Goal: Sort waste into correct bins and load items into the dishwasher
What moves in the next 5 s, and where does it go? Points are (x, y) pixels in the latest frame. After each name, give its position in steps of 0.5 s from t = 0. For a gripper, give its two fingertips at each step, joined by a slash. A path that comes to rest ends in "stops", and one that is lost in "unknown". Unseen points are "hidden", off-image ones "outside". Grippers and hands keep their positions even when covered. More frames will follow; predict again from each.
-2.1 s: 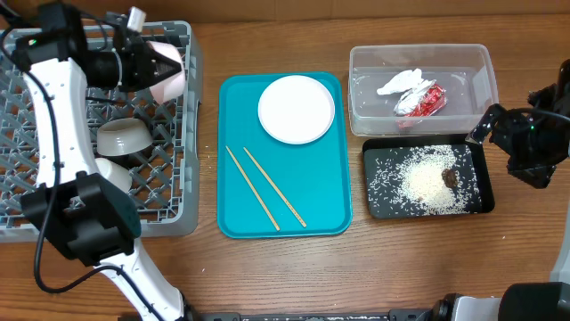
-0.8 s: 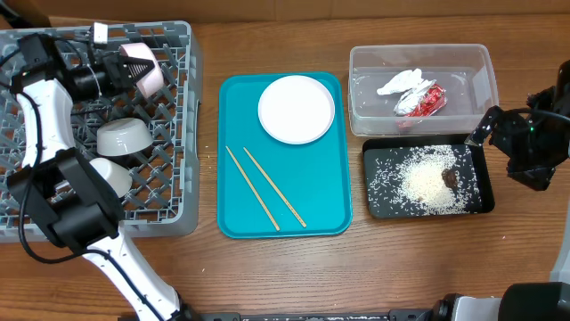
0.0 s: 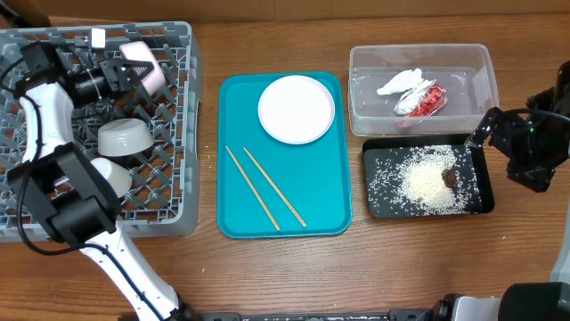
pink bowl: (142, 68) (139, 88) (136, 91) (134, 92) (132, 93) (132, 93) (132, 93) (132, 93) (132, 93) (132, 93) hidden
wooden chopstick: (252, 188) (252, 188) (252, 188) (252, 188) (252, 188) (252, 188) (252, 188) (252, 188) (251, 182) (227, 144) (176, 124)
robot's left gripper: (153, 65)/(153, 65) (120, 95)/(126, 80) (88, 92)/(113, 70) (117, 142)/(156, 111) (120, 188)/(165, 153) (216, 191)/(259, 171) (234, 198)/(269, 185) (246, 199)/(265, 193) (252, 193)/(252, 193) (232, 139)/(233, 139) (174, 127)/(174, 127)

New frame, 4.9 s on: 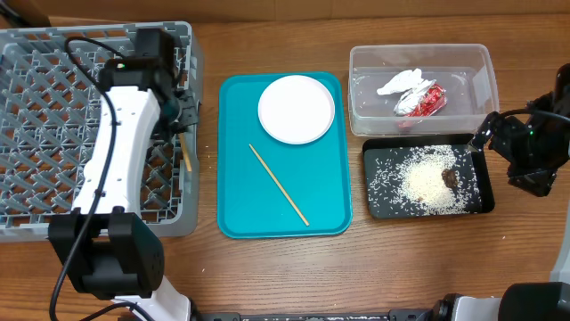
wooden chopstick: (279, 185) (279, 185) (279, 185) (279, 185) (279, 185) (279, 185) (279, 185) (279, 184) (276, 178) (248, 152) (194, 137)
robot's left gripper: (179, 127)/(179, 127) (172, 131)/(173, 131) (163, 138)/(169, 138) (175, 140)/(198, 137) (259, 160)/(289, 158) (274, 183)/(301, 181) (273, 189)/(299, 186) (275, 188)/(298, 186) (285, 189)/(285, 189) (250, 158)/(250, 158) (181, 127)/(181, 127)

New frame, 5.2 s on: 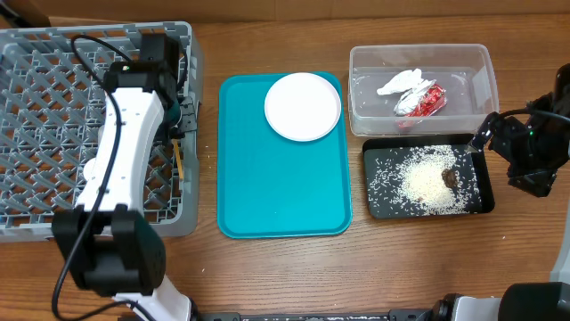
pale pink plate: (303, 107) (303, 107) (303, 107) (303, 107) (287, 113) (271, 118) (255, 124) (228, 87) (195, 88) (187, 88) (184, 97)
robot's left gripper: (175, 132)/(175, 132) (173, 139)/(183, 138) (224, 111)/(244, 112) (298, 110)/(321, 129) (288, 143)/(306, 160) (290, 163)/(290, 163) (284, 139)/(284, 139) (255, 104)/(255, 104) (215, 88)/(215, 88) (202, 89)/(202, 89) (197, 93)/(197, 93)

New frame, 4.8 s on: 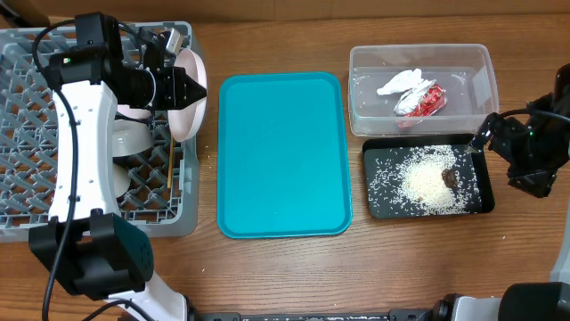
pale pink plate: (187, 95) (179, 102) (178, 109) stops
robot's left gripper: (204, 92)/(204, 92) (187, 95)/(189, 95) (164, 104)/(200, 99) (141, 118)/(192, 115) (146, 146)/(198, 142) (138, 189)/(193, 186) (134, 216)/(190, 210) (136, 227)/(192, 221) stops
robot's right gripper: (467, 150)/(510, 181) (467, 150)/(510, 181) (467, 150)/(510, 181) (418, 103)/(462, 119) (405, 105)/(453, 116) (415, 134)/(465, 140) (433, 168)/(488, 173) (430, 168)/(484, 173) (434, 161)/(489, 159) (414, 179)/(464, 170) (398, 190)/(444, 180)

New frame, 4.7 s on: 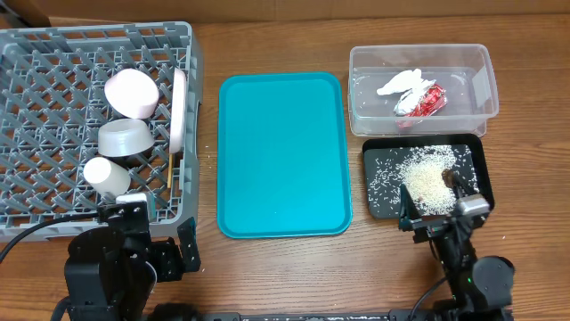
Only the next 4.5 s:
robot's left gripper: (137, 227)/(192, 221) (137, 227)/(192, 221) (137, 227)/(192, 221) (137, 228)/(192, 221) (153, 206)/(203, 203) (153, 182)/(201, 180) (158, 190)/(204, 186) stops

